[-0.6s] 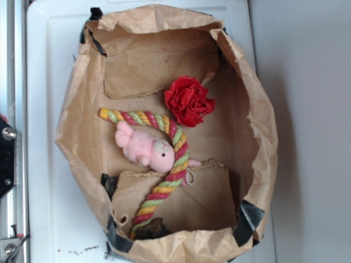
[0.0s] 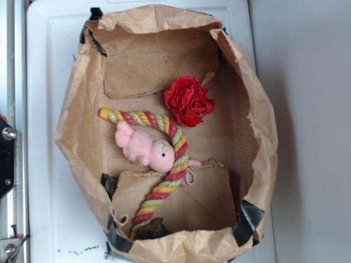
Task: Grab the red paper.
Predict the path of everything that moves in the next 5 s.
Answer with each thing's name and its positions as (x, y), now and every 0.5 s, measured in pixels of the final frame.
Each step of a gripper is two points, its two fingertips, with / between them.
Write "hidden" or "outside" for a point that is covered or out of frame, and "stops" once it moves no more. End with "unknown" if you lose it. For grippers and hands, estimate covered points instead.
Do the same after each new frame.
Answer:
black robot gripper: outside outside outside (27, 74)/(27, 151) (69, 58)/(69, 140) (117, 58)/(117, 137) (148, 63)/(148, 140) (149, 63)/(149, 140) (155, 68)/(154, 140) (158, 71)/(159, 137) (154, 67)/(159, 132)

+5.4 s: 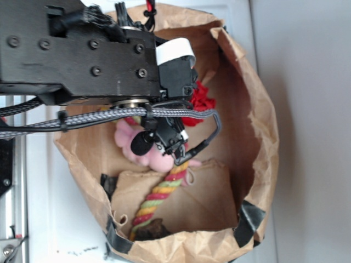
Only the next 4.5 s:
black robot gripper: (151, 63)/(159, 129) (151, 61)/(169, 122) (175, 64)/(186, 124) (192, 68)/(198, 127) (204, 71)/(207, 125) (201, 78)/(199, 124) (195, 90)/(188, 122) (190, 97)/(184, 119) (178, 96)/(174, 118) (156, 112)/(156, 134)

